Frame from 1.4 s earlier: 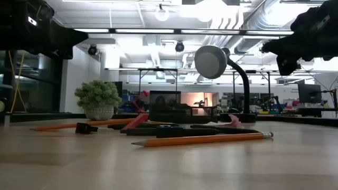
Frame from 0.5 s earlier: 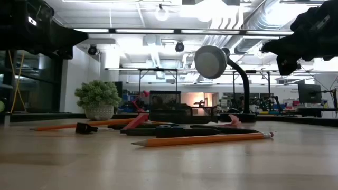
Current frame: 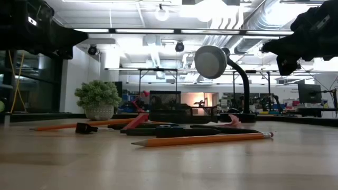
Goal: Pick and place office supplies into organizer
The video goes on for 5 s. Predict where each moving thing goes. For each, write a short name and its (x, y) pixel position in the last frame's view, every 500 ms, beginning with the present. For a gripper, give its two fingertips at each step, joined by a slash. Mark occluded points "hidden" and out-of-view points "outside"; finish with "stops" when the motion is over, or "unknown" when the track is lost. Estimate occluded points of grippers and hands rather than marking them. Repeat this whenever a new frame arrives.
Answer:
robot's left gripper: (88, 36)/(88, 36) (88, 36)/(88, 36) (88, 36)/(88, 36) (88, 36)/(88, 36) (88, 36)/(88, 36) (88, 36)/(88, 36) (88, 32)/(88, 32) (91, 32)/(91, 32) (88, 19)/(88, 19) (100, 15)/(100, 15) outside
robot's right gripper: (265, 48)/(265, 48) (265, 48)/(265, 48) (265, 48)/(265, 48) (265, 48)/(265, 48) (265, 48)/(265, 48) (265, 47)/(265, 47) (263, 46)/(263, 46) (260, 30)/(260, 30) (258, 18)/(258, 18) (227, 4)/(227, 5) (215, 0)/(216, 4)

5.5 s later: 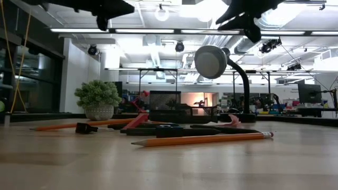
pink sticky note: (225, 122) (225, 122) (225, 122) (225, 122) (225, 122) (225, 122) (222, 122) (218, 123) (214, 114) (209, 93) (202, 91)
robot's left gripper: (135, 10)/(135, 10) (143, 27)/(143, 27) (136, 20)/(136, 19) (128, 32)/(128, 32) (125, 36)/(125, 36) (121, 40)/(121, 40) stops
robot's right gripper: (214, 25)/(216, 30) (221, 66)/(226, 72) (220, 89)/(233, 97) (233, 96)/(248, 99) (218, 101)/(233, 100) (229, 112)/(244, 110) (228, 126)/(244, 124) (229, 124)/(230, 124) (225, 113)/(225, 113) (218, 87)/(218, 87) (211, 86)/(211, 86)

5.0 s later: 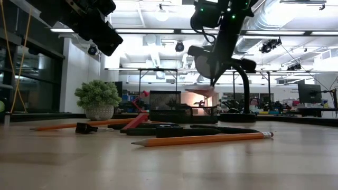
pink sticky note: (202, 91) (201, 90) (198, 89) (197, 98) (198, 106) (199, 107) (199, 112) stops
robot's left gripper: (122, 41)/(122, 41) (122, 42)/(122, 42) (122, 42)/(122, 42) (122, 43)/(122, 43) (122, 43)/(122, 43) (122, 43)/(122, 43) (122, 43)/(122, 43) (124, 44)/(124, 44) (125, 46)/(125, 46) (125, 48)/(125, 48) (114, 32)/(114, 32)
robot's right gripper: (211, 86)/(211, 86) (210, 84)/(210, 84) (206, 84)/(206, 84) (206, 89)/(206, 89) (204, 99)/(204, 99) (203, 99)/(206, 99) (201, 100)/(206, 100) (195, 76)/(201, 78) (206, 66)/(212, 69) (195, 58)/(200, 61) (186, 50)/(190, 56)

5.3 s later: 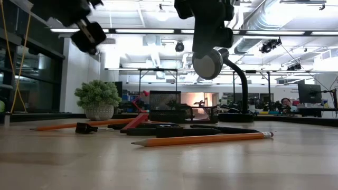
robot's left gripper: outside outside (84, 24)/(84, 24) (107, 69)/(106, 68) (128, 72)/(119, 69) (122, 91)/(115, 89) (127, 105)/(119, 106) (123, 110)/(118, 112) (127, 111)/(124, 111) (131, 112)/(127, 113) (128, 119)/(123, 120)
robot's right gripper: (195, 51)/(198, 57) (191, 54)/(194, 59) (208, 51)/(211, 58) (227, 70)/(227, 73) (231, 95)/(229, 96) (243, 108)/(240, 109) (243, 108)/(240, 109) (239, 107)/(237, 108) (238, 107)/(235, 108) stops

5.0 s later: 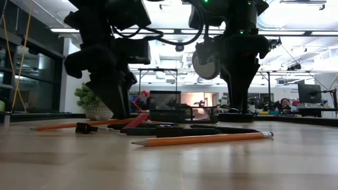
orange pencil: (90, 124) (90, 124) (90, 124) (90, 124) (90, 124) (90, 124) (93, 124) (97, 123) (99, 115) (112, 93) (145, 69)
robot's left gripper: (128, 119)/(123, 120) (128, 119)/(124, 120) (128, 119)/(123, 120) (127, 119)/(122, 121) (127, 119)/(122, 121) (127, 123)/(122, 124) (125, 124)/(121, 126) (123, 125)/(123, 125) (115, 125)/(115, 125) (141, 82)/(141, 82) (183, 44)/(183, 44)
robot's right gripper: (235, 106)/(233, 108) (234, 106)/(232, 108) (233, 106)/(231, 108) (232, 106)/(230, 107) (232, 106)/(230, 107) (233, 106)/(231, 108) (233, 106)/(231, 108) (233, 106)/(231, 108) (231, 92)/(229, 95) (242, 72)/(239, 77) (253, 38)/(254, 45)

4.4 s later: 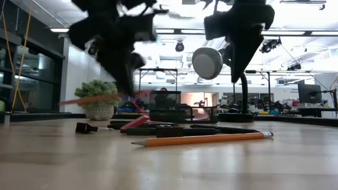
orange pencil: (105, 98) (138, 74) (171, 50) (178, 55) (170, 68) (168, 71) (168, 79) (170, 86) (171, 94) (172, 98) (172, 98)
robot's left gripper: (134, 95)/(134, 95) (179, 45)/(179, 45) (187, 35)/(187, 35) (186, 41)/(186, 41) (176, 56)/(176, 56) (174, 62)/(174, 62) (174, 69)/(174, 69) (177, 75)/(177, 75) (176, 79)/(179, 78) (186, 49)/(187, 47) (180, 31)/(178, 28)
robot's right gripper: (236, 77)/(234, 82) (255, 44)/(255, 50) (252, 29)/(254, 37) (251, 24)/(254, 33) (248, 22)/(252, 31) (247, 20)/(250, 30) (247, 21)/(250, 30) (246, 20)/(250, 30) (246, 21)/(249, 30) (245, 21)/(248, 30) (241, 19)/(244, 28)

